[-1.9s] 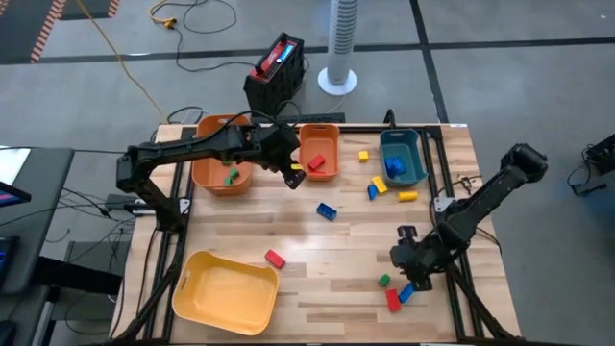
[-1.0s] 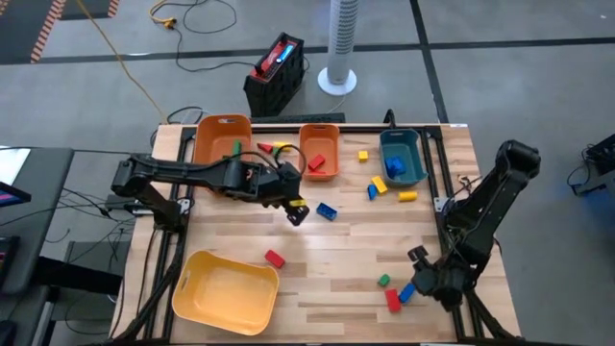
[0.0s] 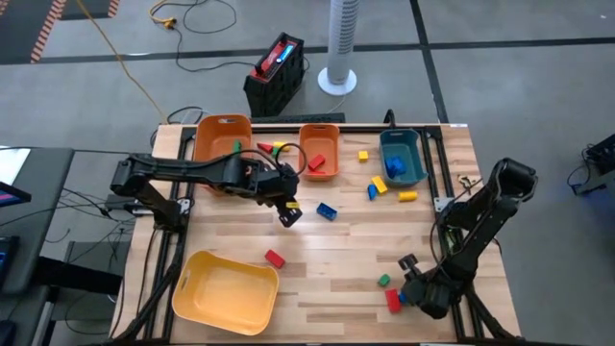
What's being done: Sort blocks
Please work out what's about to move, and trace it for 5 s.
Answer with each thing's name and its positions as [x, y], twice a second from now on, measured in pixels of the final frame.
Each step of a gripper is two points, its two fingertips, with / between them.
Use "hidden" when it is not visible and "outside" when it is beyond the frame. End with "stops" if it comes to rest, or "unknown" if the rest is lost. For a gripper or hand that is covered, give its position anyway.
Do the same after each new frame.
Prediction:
blue cylinder block: [406, 293] [404, 243] [402, 193] [401, 158] stops
robot's left gripper: [290, 194]/[297, 203] [293, 187]/[300, 198] [298, 181]/[305, 191] [302, 187]/[307, 199] [301, 189]/[307, 201] [299, 189]/[305, 202] [299, 195]/[304, 207] stops
robot's right gripper: [410, 297]/[404, 287] [419, 254]/[419, 248] [407, 194]/[411, 191] [408, 155]/[413, 154] [397, 156]/[406, 153] [385, 171]/[392, 160] [401, 214]/[403, 200] [412, 217]/[406, 203] [407, 209]/[402, 195] [416, 204]/[411, 190] [413, 214]/[407, 201]

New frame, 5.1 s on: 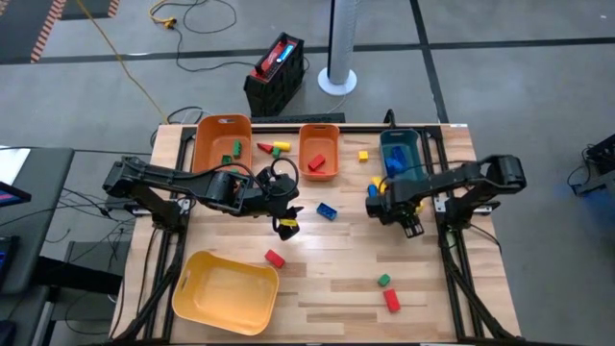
yellow cylinder block: [415, 208] [425, 219] [428, 224] [426, 222] [425, 221] [399, 214] [352, 199] [330, 197] [319, 201] [296, 203] [265, 209]
robot's left gripper: [298, 195]/[303, 207] [298, 195]/[303, 207] [298, 194]/[303, 207] [297, 198]/[302, 211] [294, 198]/[299, 211] [293, 198]/[297, 211] [301, 204]/[305, 218] [316, 198]/[323, 213] [321, 196]/[329, 213] [314, 196]/[318, 203] [236, 246]/[239, 253]
robot's right gripper: [411, 219]/[405, 206] [404, 219]/[402, 207] [426, 233]/[423, 216] [429, 230]/[425, 213] [429, 228]/[426, 215] [406, 223]/[406, 217] [340, 199]/[341, 193] [330, 204]/[331, 198] [316, 207]/[317, 201] [319, 210]/[321, 200] [347, 195]/[353, 182]

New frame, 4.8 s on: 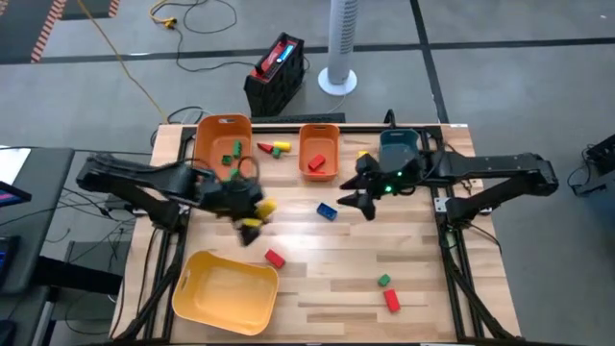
yellow cylinder block: [265, 209] hidden hidden hidden [233, 279] stops
robot's left gripper: [266, 216]/[269, 223] [232, 278]/[235, 284] [221, 278]/[232, 291] [246, 248]/[254, 258] [270, 211]/[278, 220] [266, 215]/[274, 225] [264, 213]/[272, 224] [264, 205]/[270, 216] [259, 202]/[266, 212] stops
robot's right gripper: [337, 202]/[341, 189] [342, 198]/[348, 185] [339, 198]/[344, 184] [347, 211]/[352, 197] [335, 226]/[339, 212] [328, 223]/[332, 209] [378, 268]/[378, 251] [391, 285]/[388, 267] [389, 285]/[382, 268] [383, 282]/[378, 270] [371, 259]/[370, 253]

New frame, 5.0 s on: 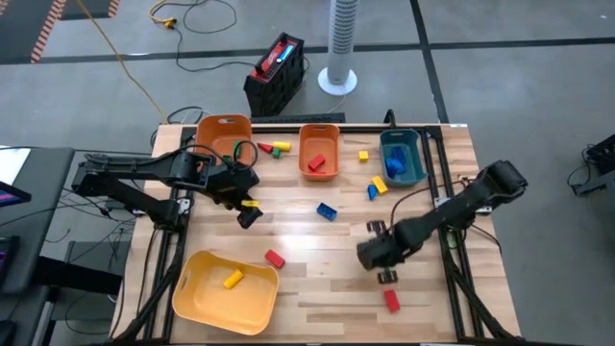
small green block: hidden [333, 203] [315, 181] [314, 182] [314, 185] [314, 186] [308, 186] hidden hidden hidden hidden
robot's left gripper: [256, 203]/[262, 213] [276, 196]/[280, 210] [299, 178]/[303, 195] [309, 173]/[315, 195] [316, 178]/[320, 194] [317, 181]/[319, 191] [307, 178]/[311, 188] [258, 169]/[263, 177] [233, 157]/[240, 161] [223, 163]/[232, 165] [228, 160]/[238, 164]
robot's right gripper: [371, 259]/[370, 253] [331, 207]/[332, 202] [312, 179]/[313, 179] [311, 182]/[312, 181] [311, 189]/[312, 188] [311, 190]/[313, 188] [313, 184]/[316, 182] [331, 179]/[336, 175] [327, 193]/[331, 187] [326, 206]/[330, 199] [326, 201]/[330, 195]

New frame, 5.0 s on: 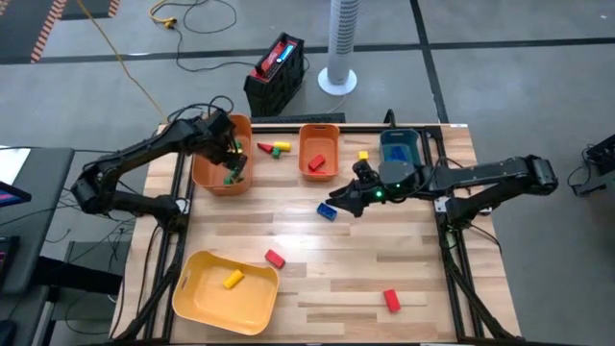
robot's left gripper: [228, 160]/[238, 164] [260, 153]/[267, 161] [277, 144]/[284, 152] [275, 139]/[283, 147] [268, 155]/[273, 162] [280, 140]/[285, 148] [284, 142]/[289, 154] [286, 134]/[290, 150] [281, 136]/[284, 150] [292, 142]/[297, 156] [307, 137]/[312, 149]
robot's right gripper: [326, 201]/[330, 195] [337, 210]/[346, 203] [349, 207]/[356, 194] [343, 193]/[349, 182] [339, 186]/[344, 174] [338, 190]/[343, 178] [341, 192]/[347, 181] [345, 183]/[351, 172] [345, 184]/[351, 173] [349, 178]/[356, 167] [367, 168]/[374, 157]

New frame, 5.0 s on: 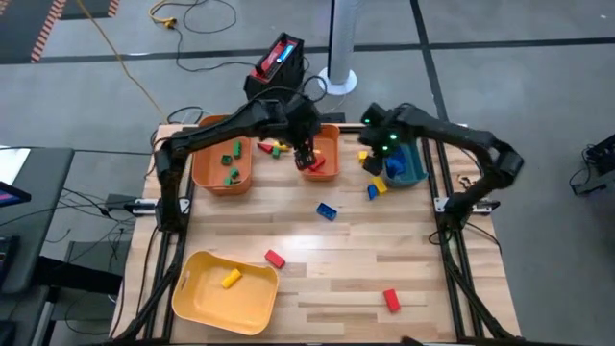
yellow cube block: [363, 156] [363, 156] hidden hidden hidden hidden [306, 151] [303, 149] [302, 149] [301, 148] [276, 160]
robot's left gripper: [307, 137]/[312, 149] [292, 160]/[297, 173] [272, 166]/[279, 177] [271, 169]/[279, 180] [271, 168]/[277, 180] [287, 159]/[290, 173] [301, 142]/[305, 158] [307, 137]/[312, 158] [309, 142]/[311, 152] [306, 142]/[309, 151] [283, 154]/[287, 163]
robot's right gripper: [367, 168]/[374, 157] [360, 164]/[362, 151] [360, 162]/[360, 149] [363, 163]/[364, 154] [359, 164]/[360, 159] [328, 162]/[329, 156] [304, 159]/[304, 155] [300, 156]/[301, 153] [299, 154]/[301, 151] [312, 143]/[314, 138] [344, 124]/[350, 120]

